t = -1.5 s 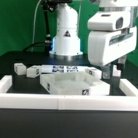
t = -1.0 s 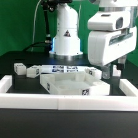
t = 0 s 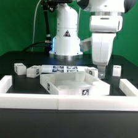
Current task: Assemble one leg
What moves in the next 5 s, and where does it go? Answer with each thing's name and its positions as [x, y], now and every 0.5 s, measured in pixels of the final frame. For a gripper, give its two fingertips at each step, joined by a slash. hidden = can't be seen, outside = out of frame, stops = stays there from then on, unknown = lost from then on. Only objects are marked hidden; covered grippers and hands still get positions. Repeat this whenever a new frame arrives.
white square tabletop: [74, 84] [74, 84] [74, 84] [74, 84] [74, 84] [74, 84] [74, 84] [74, 84] [73, 85] [76, 86] [86, 87]
gripper: [102, 77]/[103, 71] [96, 73]/[90, 68] [94, 73]/[86, 68] [85, 70]/[77, 65] [70, 70]/[64, 64] [69, 71]/[63, 65] [68, 77]/[61, 70] [67, 80]/[62, 73] [65, 77]/[64, 76] [65, 77]/[64, 76] [71, 78]/[71, 77]

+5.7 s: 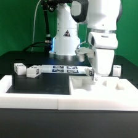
gripper: [95, 81]/[95, 80] [98, 82]/[97, 81] [99, 85]/[96, 78] [100, 82]/[97, 75] [102, 59]/[100, 56] [100, 60]/[102, 57] [100, 60]/[113, 59] [102, 62]/[118, 61] [108, 62]/[125, 62] [107, 63]/[124, 63] [107, 63]/[124, 64]

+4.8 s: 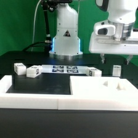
white table leg with tags: [117, 71] [117, 71] [117, 71] [117, 71] [117, 71] [117, 71] [113, 54] stops
gripper: [107, 63]/[124, 64] [108, 63]/[125, 65] [105, 67]/[122, 69] [107, 70]/[123, 72] [111, 70]/[122, 71] [113, 70]/[120, 71] [109, 52]/[117, 52] [111, 55]/[118, 55] [108, 52]/[117, 52] [108, 55]/[117, 54] [108, 51]/[117, 50]

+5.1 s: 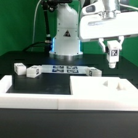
white table leg with tags: [113, 54] [113, 59] [116, 58] [122, 64] [123, 69] [125, 73] [125, 78] [125, 79] stops
gripper: [108, 52]/[117, 51] [108, 57]/[116, 56] [111, 56]/[120, 55] [116, 62]/[125, 61] [121, 69]/[131, 68] [121, 73]/[131, 72] [119, 77]/[129, 77] [119, 79]/[128, 78] [113, 80]/[133, 79] [111, 74]/[133, 73] [113, 75]/[135, 73]

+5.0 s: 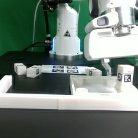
gripper: [113, 75]/[135, 73] [116, 75]/outside [118, 75]/[136, 71] [120, 74]/[130, 72] [118, 74]/[130, 74] [121, 74]/[131, 75] [122, 74]/[130, 75] [116, 73]/outside [111, 76]/[136, 76] [113, 75]/[136, 74] [120, 75]/[130, 74]

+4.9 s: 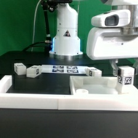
gripper: [118, 75]/[132, 74] [119, 75]/[131, 75] [121, 75]/[131, 76] [122, 75]/[129, 77] [120, 74]/[132, 77] [116, 74]/outside [113, 76]/outside [114, 76]/outside [121, 75]/[132, 75] [121, 75]/[132, 76] [121, 75]/[130, 76]

